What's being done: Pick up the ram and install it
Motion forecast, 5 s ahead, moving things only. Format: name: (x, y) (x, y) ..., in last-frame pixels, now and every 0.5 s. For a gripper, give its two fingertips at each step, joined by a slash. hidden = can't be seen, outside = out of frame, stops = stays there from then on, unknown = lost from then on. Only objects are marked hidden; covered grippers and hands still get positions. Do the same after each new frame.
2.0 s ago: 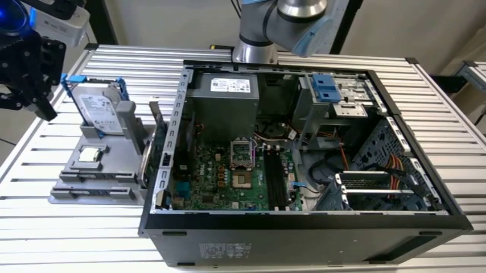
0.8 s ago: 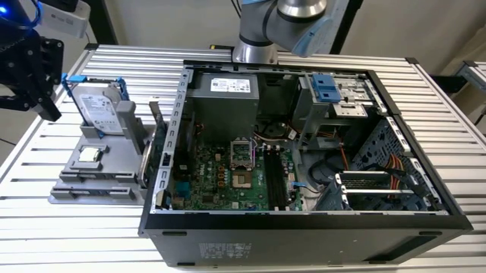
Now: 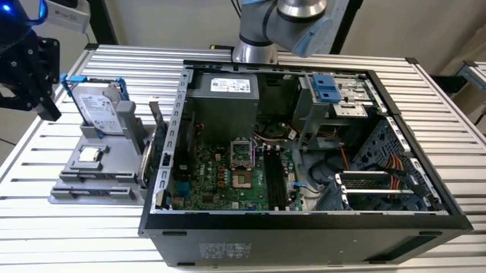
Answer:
gripper: (53, 116)/(53, 116) (53, 116)/(53, 116) (53, 116)/(53, 116) (53, 116)/(53, 116) (53, 116)/(53, 116) (53, 116)/(53, 116) (53, 116)/(53, 116) (61, 89)/(35, 132) stops

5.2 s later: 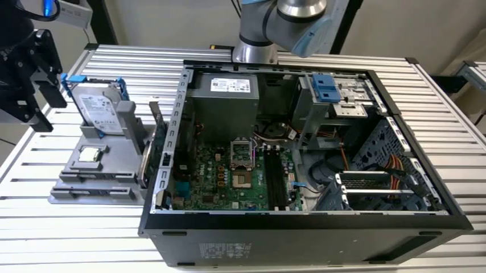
gripper: (61, 91)/(36, 134) (62, 94)/(37, 137) (63, 96)/(38, 139) (65, 98)/(39, 140) (65, 99)/(39, 142) (66, 101)/(39, 143) (66, 103)/(40, 145) (67, 105)/(41, 147) (69, 107)/(43, 149) (70, 110)/(45, 152) (71, 112)/(46, 153)

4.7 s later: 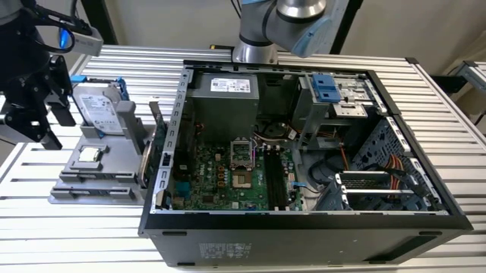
gripper: (71, 111)/(46, 153) (71, 113)/(46, 154) (72, 114)/(47, 156) (73, 116)/(48, 157) (73, 118)/(49, 159) (74, 119)/(50, 160) (75, 121)/(51, 162) (75, 122)/(52, 163) (76, 123)/(52, 164) stops

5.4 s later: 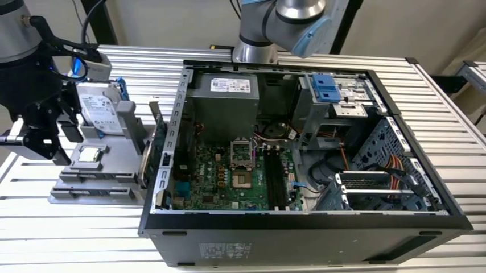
gripper: (78, 128)/(56, 169) (78, 132)/(55, 174) (78, 135)/(55, 178) (79, 137)/(56, 179) (80, 139)/(57, 181) (81, 142)/(58, 184) (82, 143)/(59, 185) (83, 146)/(60, 187) (83, 148)/(61, 189) (84, 150)/(62, 191) (86, 152)/(64, 193)

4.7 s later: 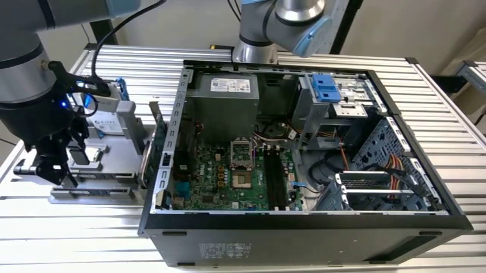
gripper: (85, 151)/(63, 192) (86, 153)/(65, 194) (87, 155)/(66, 196) (88, 157)/(67, 198) (90, 160)/(69, 200) (92, 162)/(72, 203) (94, 164)/(74, 205) (95, 165)/(76, 205) (96, 166)/(78, 205) stops

